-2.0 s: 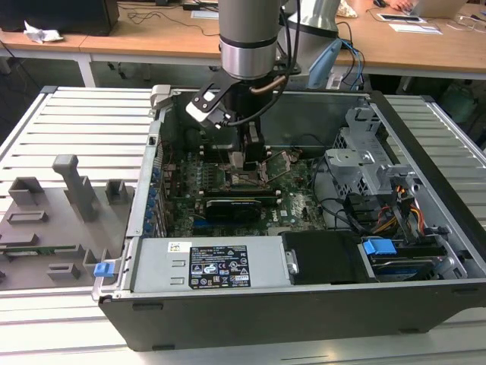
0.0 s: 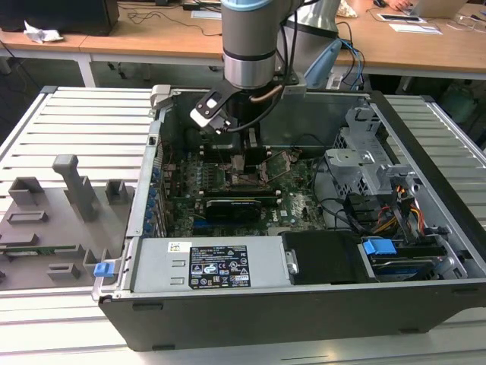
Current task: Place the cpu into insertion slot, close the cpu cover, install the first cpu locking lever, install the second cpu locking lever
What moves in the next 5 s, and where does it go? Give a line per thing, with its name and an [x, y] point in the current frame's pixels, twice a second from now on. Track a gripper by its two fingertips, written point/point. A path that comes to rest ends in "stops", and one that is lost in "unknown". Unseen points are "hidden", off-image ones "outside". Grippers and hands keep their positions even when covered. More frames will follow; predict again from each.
square silver CPU: [242, 162] [242, 162] [242, 164] [242, 166] [243, 168] [243, 170] [243, 172] stops
gripper: [249, 174]/[246, 159] [249, 175]/[246, 159] [249, 175]/[246, 160] [249, 176]/[246, 161] [248, 180]/[246, 165] [248, 182]/[246, 166] [247, 183]/[246, 168] stops

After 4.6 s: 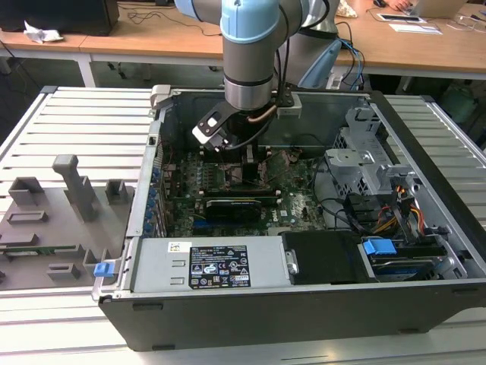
gripper: [247, 187]/[246, 169] [247, 186]/[245, 169] [248, 186]/[246, 168] [248, 180]/[246, 165] [247, 173]/[247, 171] [247, 170]/[247, 170] [247, 170]/[247, 170] [248, 168]/[248, 168] [248, 167]/[248, 167] [248, 165]/[248, 165] [248, 161]/[248, 161]

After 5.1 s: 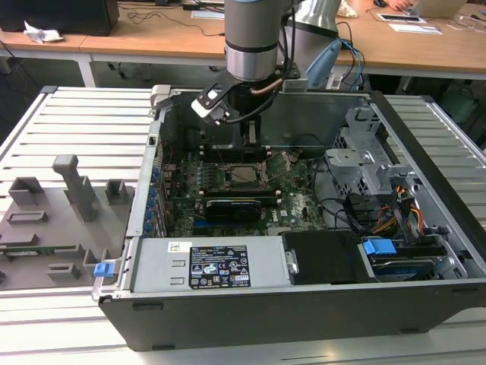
gripper: [248, 161]/[248, 161] [250, 159]/[250, 159] [255, 158]/[255, 158] [257, 156]/[257, 156] [267, 156]/[266, 156] [272, 156]/[272, 156] [280, 157]/[280, 156] [287, 157]/[287, 157] [292, 157]/[292, 157] [296, 159]/[296, 158] [299, 161]/[299, 161]

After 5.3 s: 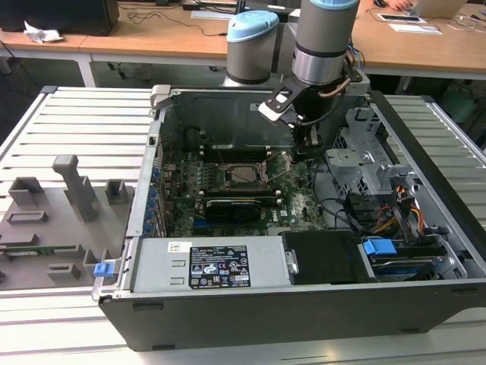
metal CPU cover frame: [275, 167] [272, 166] [269, 165] [267, 164] [264, 163] [257, 167] [249, 171] [245, 174] stops
gripper: [298, 162]/[298, 162] [295, 162]/[295, 162] [293, 162]/[293, 161] [290, 162]/[290, 161] [285, 162]/[285, 162] [278, 162]/[278, 162] [268, 162]/[268, 162] [263, 163]/[263, 163] [256, 166]/[256, 165] [255, 168]/[255, 168] [250, 170]/[250, 169]

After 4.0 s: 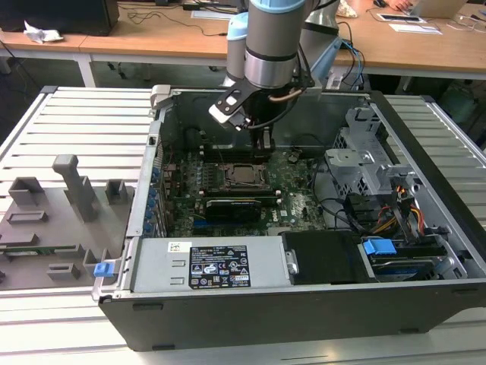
gripper: [256, 166]/[256, 165] [255, 168]/[255, 168] [250, 170]/[250, 169] [244, 171]/[244, 170] [241, 173]/[241, 173] [236, 175]/[236, 175] [235, 177]/[235, 177] [235, 176]/[235, 175] [238, 173]/[238, 173] [244, 173]/[244, 173] [247, 173]/[247, 173]

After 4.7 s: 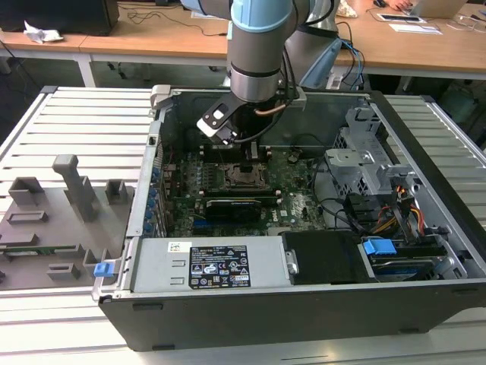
gripper: [245, 173]/[245, 173] [247, 173]/[247, 173] [247, 170]/[247, 170] [247, 169]/[247, 168] [247, 167]/[247, 167] [248, 162]/[248, 162] [249, 156]/[249, 155] stops

